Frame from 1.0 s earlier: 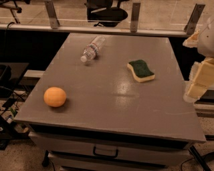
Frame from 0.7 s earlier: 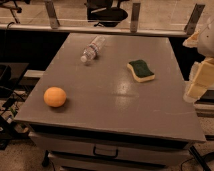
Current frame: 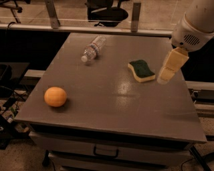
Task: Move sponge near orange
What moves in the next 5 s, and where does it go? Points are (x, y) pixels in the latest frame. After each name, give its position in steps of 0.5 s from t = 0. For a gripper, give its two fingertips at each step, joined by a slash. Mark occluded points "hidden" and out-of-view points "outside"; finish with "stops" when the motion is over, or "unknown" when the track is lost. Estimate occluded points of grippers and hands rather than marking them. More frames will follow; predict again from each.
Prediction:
green and yellow sponge: (141, 71) (141, 71) (141, 71) (141, 71) (140, 70) (137, 69) (127, 66) (113, 68) (101, 76) (96, 84) (93, 89)
robot gripper: (162, 81)/(172, 42) (146, 78)/(159, 47) (138, 77)/(151, 52) (136, 78)/(148, 55) (135, 77)/(145, 61) (133, 75)/(139, 65) (125, 72)/(130, 62) (114, 75)/(118, 64) (107, 84)/(107, 71) (105, 93)/(101, 79) (102, 97)/(97, 83)

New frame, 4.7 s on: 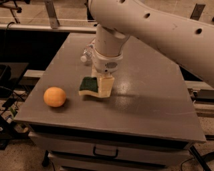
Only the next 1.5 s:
green and yellow sponge: (95, 87) (92, 90) (92, 92) (92, 95)
robot gripper: (104, 96)/(99, 81) (102, 98)/(97, 84) (102, 102)/(94, 81) (105, 107)/(91, 75)

